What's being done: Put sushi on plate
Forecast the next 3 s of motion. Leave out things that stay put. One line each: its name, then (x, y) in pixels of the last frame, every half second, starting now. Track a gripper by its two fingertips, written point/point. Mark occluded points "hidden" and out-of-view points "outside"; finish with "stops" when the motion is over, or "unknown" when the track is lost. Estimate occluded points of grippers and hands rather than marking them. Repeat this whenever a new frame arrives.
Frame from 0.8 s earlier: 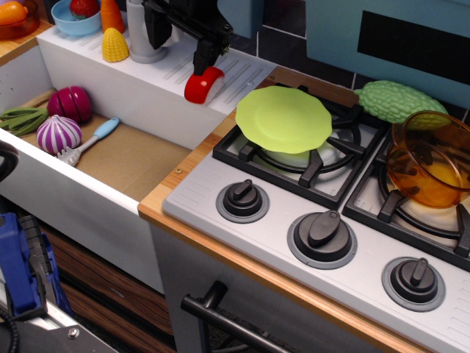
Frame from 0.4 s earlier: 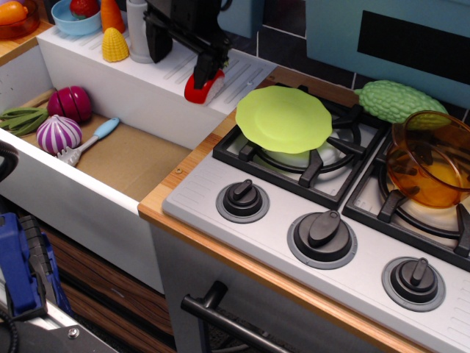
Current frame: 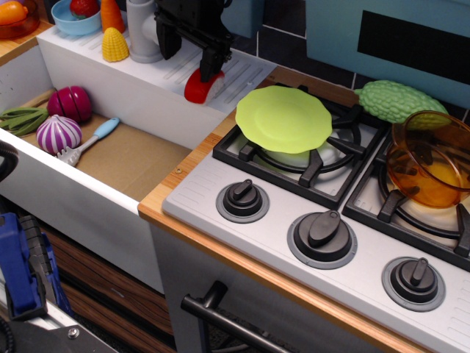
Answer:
red and white sushi: (204, 85) (200, 83) (199, 82) (228, 83) (256, 83) (280, 84) (284, 91)
black gripper: (167, 58)/(205, 82) (175, 64)/(211, 85) (183, 72)/(217, 91) (212, 74)/(246, 92) (241, 75)/(274, 92) (264, 78)/(297, 94) (266, 85)/(302, 100)

